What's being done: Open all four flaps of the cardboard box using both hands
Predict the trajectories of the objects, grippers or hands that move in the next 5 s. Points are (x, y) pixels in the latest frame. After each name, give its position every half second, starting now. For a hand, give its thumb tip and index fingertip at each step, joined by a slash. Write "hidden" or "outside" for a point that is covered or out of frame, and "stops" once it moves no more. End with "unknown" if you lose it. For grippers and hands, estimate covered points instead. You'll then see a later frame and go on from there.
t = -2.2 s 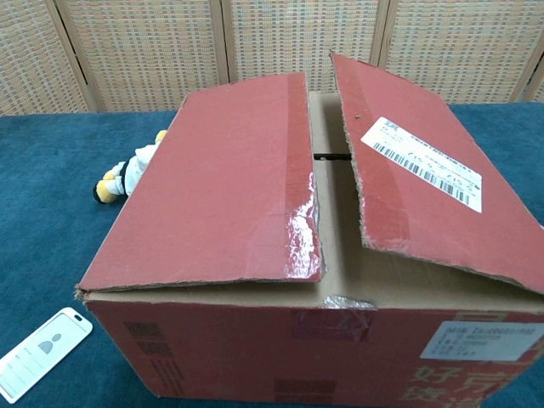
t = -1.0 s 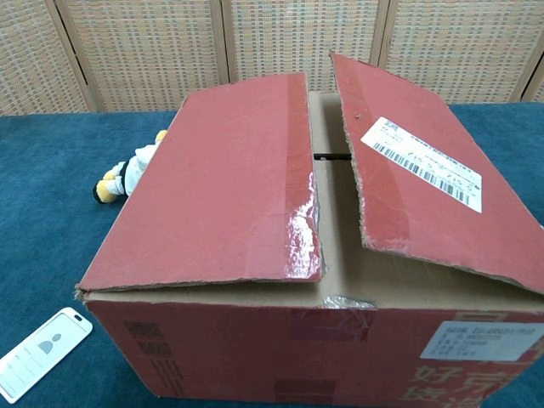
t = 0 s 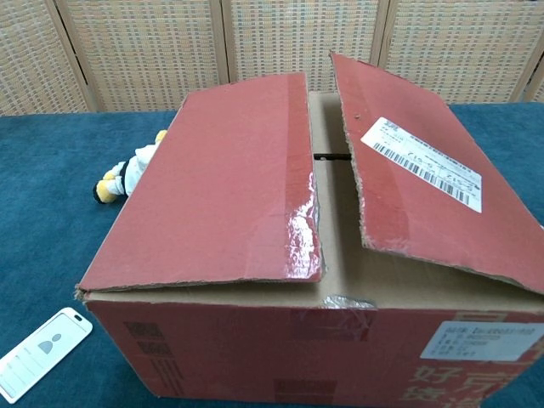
right robot hand: outside (401, 0)/(322, 51) (369, 19)/(300, 83) (371, 47)/(310, 106) (379, 51)/(328, 113) (397, 22)/(346, 88) (436, 0)/(381, 51) (493, 0)/(438, 16) (536, 0)/(492, 2) outside outside

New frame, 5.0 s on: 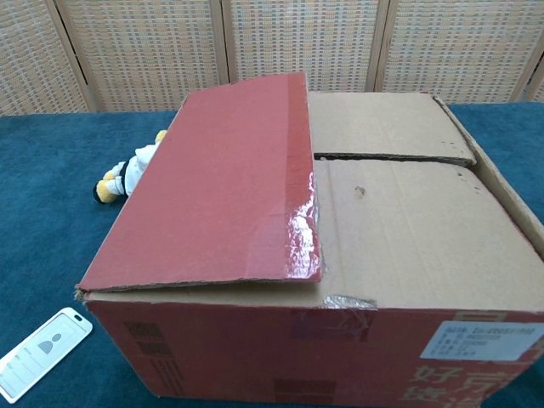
left robot hand: outside outside (63, 117)/(179, 14) (183, 99)/(288, 56) (273, 133)/(340, 110) (330, 165)/(359, 151) (329, 174)/(344, 156) (313, 159)/(313, 145) (290, 123)/(292, 113) (241, 68)/(254, 69) (155, 18)/(184, 25)

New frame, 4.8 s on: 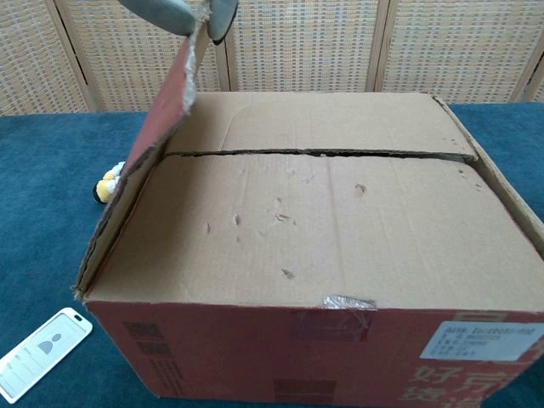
left robot hand: (189, 27)/(215, 37) (89, 0)/(122, 3) (0, 4)/(7, 12) (0, 59)/(51, 31) (85, 106)/(157, 13) (147, 134)/(219, 29) (183, 155)/(250, 54) (197, 161)/(259, 62) (199, 149)/(258, 43) (196, 100)/(247, 2) (189, 33)/(240, 0)

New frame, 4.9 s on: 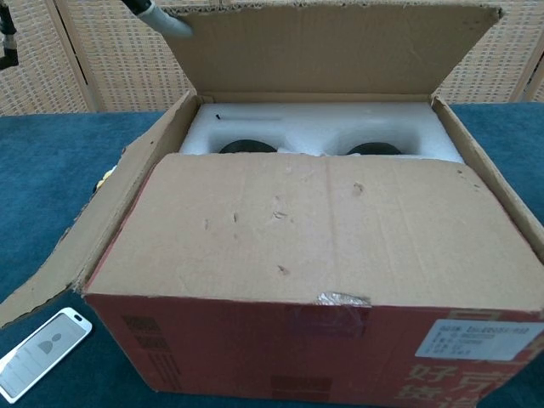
left robot hand: (189, 33)/(240, 0) outside outside (202, 54)/(227, 3) (210, 43)/(207, 80) (212, 77)/(207, 116) (217, 129)/(210, 146) (218, 136)/(215, 148) (207, 76)/(212, 111) (189, 25)/(212, 65) (142, 3)/(178, 31)

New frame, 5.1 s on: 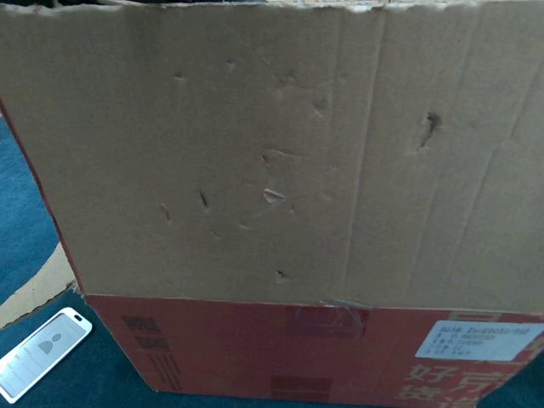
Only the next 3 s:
left robot hand: (132, 0)/(170, 25) (76, 7)/(110, 21) (39, 21)/(97, 20) (0, 87)/(128, 0) (0, 62)/(68, 7) (0, 72)/(87, 43) outside

